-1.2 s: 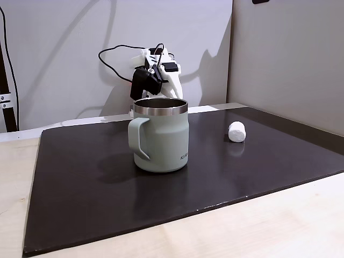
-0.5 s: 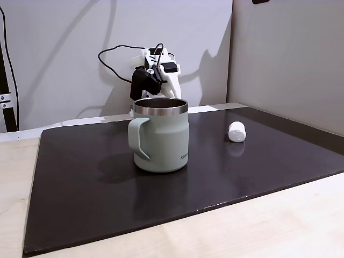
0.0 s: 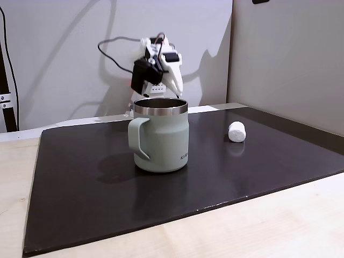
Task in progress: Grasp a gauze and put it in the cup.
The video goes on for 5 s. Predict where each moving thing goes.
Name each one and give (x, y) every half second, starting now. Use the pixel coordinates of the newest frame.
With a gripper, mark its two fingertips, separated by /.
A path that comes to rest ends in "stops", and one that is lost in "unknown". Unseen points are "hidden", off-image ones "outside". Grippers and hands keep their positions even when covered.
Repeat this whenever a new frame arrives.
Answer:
white gauze roll: (237, 132) (237, 132) (237, 132) (235, 132) (232, 132) (230, 131) (229, 117) (218, 67) (160, 50) (147, 49) (151, 61)
white robot gripper: (177, 96)/(181, 95) (191, 97)/(206, 94) (205, 98)/(231, 94) (212, 108)/(237, 105) (218, 121)/(237, 120) (223, 130)/(238, 131) (222, 116)/(238, 118) (212, 69)/(228, 71) (162, 56)/(173, 56) (151, 57)/(162, 57) (155, 69)/(166, 69)

